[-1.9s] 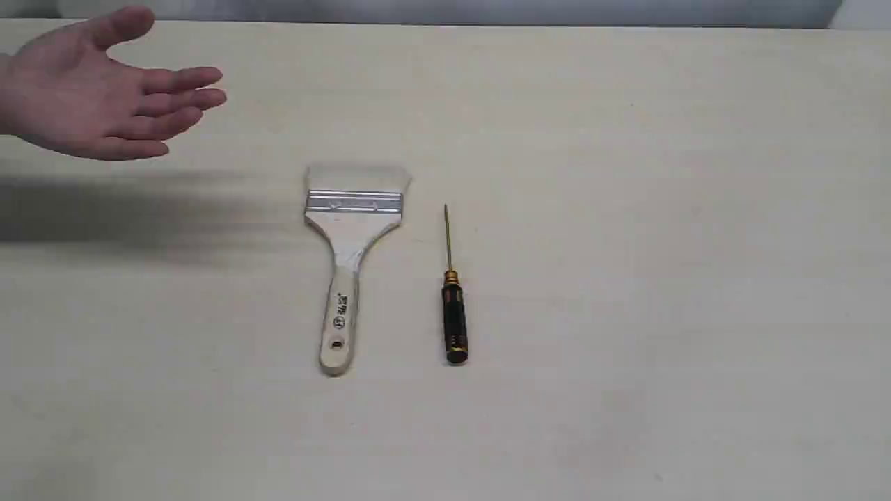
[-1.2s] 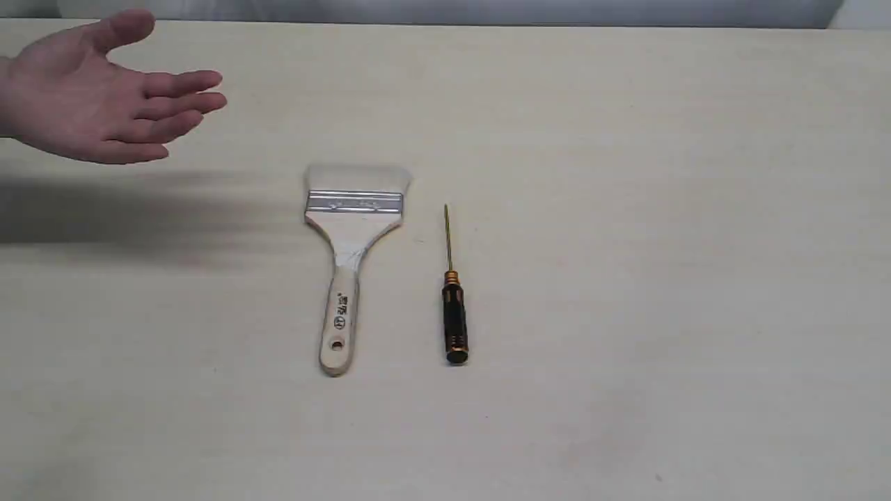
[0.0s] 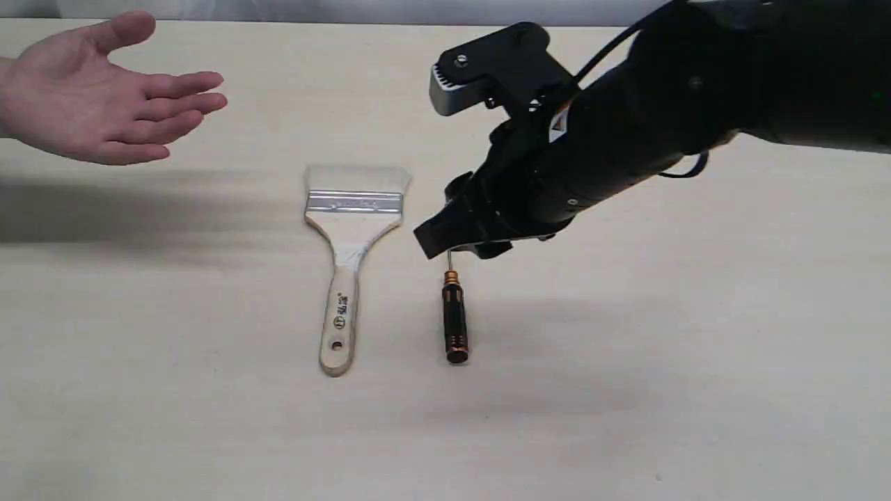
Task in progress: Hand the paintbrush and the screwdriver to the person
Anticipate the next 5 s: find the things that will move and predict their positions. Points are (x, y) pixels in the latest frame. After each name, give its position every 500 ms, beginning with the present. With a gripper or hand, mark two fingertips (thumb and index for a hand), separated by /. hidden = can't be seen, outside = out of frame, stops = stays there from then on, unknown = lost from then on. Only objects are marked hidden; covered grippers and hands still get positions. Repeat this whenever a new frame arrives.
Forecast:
black and gold screwdriver: (452, 289) (452, 289) (452, 289) (448, 289) (447, 286) (429, 209) (313, 92) (179, 101) (171, 135) hidden hidden
black robot gripper: (483, 256)/(526, 232) (437, 292)/(487, 269) (443, 308)/(487, 284) (439, 321)/(469, 305) (447, 318)/(472, 302) (431, 246)/(458, 233) (308, 127)/(340, 117) (185, 145)/(217, 134) (183, 182)/(214, 167) (292, 132)/(338, 106) (319, 200)/(376, 173)
human hand: (150, 21)/(221, 79) (160, 25)/(230, 81) (159, 32)/(227, 88) (153, 28)/(220, 84) (152, 39)/(219, 92) (159, 55)/(221, 104) (169, 91)/(236, 142) (163, 99)/(263, 170) (184, 93)/(253, 163) outside outside

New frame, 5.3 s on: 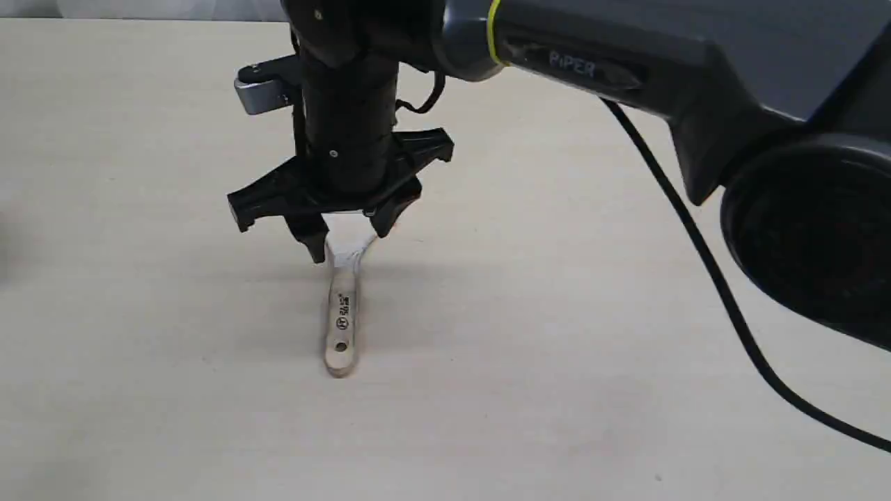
wooden-handled paintbrush: (345, 260) (345, 260) (345, 260) (342, 255) (324, 226) (250, 109) (187, 65) (165, 105) hidden hidden hidden
black robot gripper: (319, 262)/(381, 237) (312, 279)/(373, 261) (312, 278)/(374, 265) (319, 275)/(368, 264) (312, 251)/(348, 242) (240, 145)/(283, 133) (184, 107)/(228, 92) (166, 141)/(207, 127) outside outside outside
human hand: outside (195, 8)/(255, 68) (183, 3)/(248, 63) (187, 5)/(251, 64) (194, 15)/(254, 71) (194, 45)/(252, 92) (169, 60)/(256, 118) (137, 84)/(257, 145) outside outside outside

